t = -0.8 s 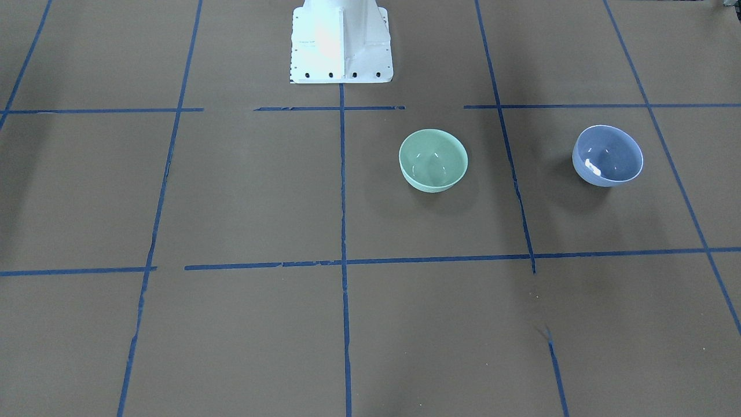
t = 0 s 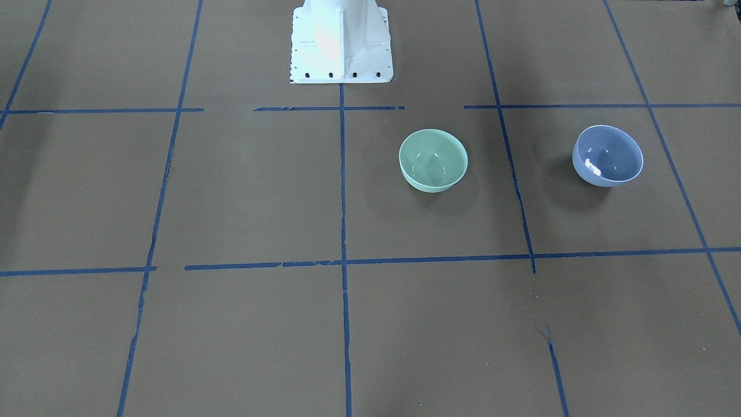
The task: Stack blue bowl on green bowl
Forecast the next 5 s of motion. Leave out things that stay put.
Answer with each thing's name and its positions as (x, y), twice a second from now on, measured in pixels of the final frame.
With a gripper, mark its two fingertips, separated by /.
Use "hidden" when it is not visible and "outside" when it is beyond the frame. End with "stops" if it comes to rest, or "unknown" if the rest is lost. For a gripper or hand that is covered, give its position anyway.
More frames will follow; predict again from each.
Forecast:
blue bowl: (607, 156) (607, 156) (607, 156) (607, 156) (604, 153) (600, 149) (589, 145) (495, 139) (469, 145) (444, 152) (432, 156)
robot's left gripper: outside outside/(734, 121) (703, 146)/(666, 144) (659, 152)/(627, 153) (639, 156)/(631, 157) (638, 154)/(636, 154) (612, 138)/(611, 138) (501, 129)/(500, 129) (463, 131)/(462, 132) (459, 144)/(457, 145) (466, 143)/(453, 148)

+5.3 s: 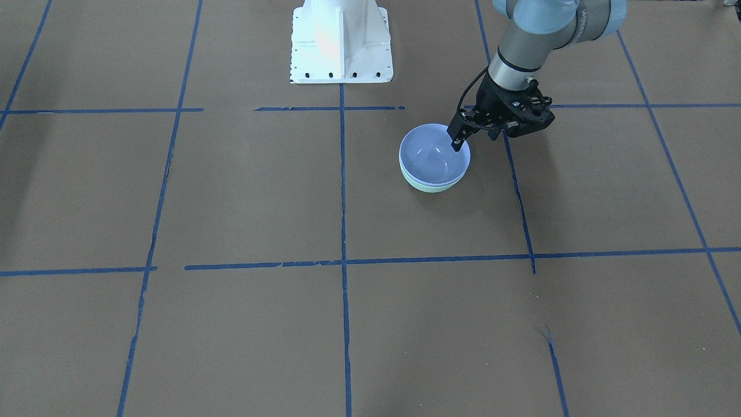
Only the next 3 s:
robot's left gripper: (487, 141)/(456, 150) (616, 156)/(574, 157) outside/(730, 130) outside outside outside outside

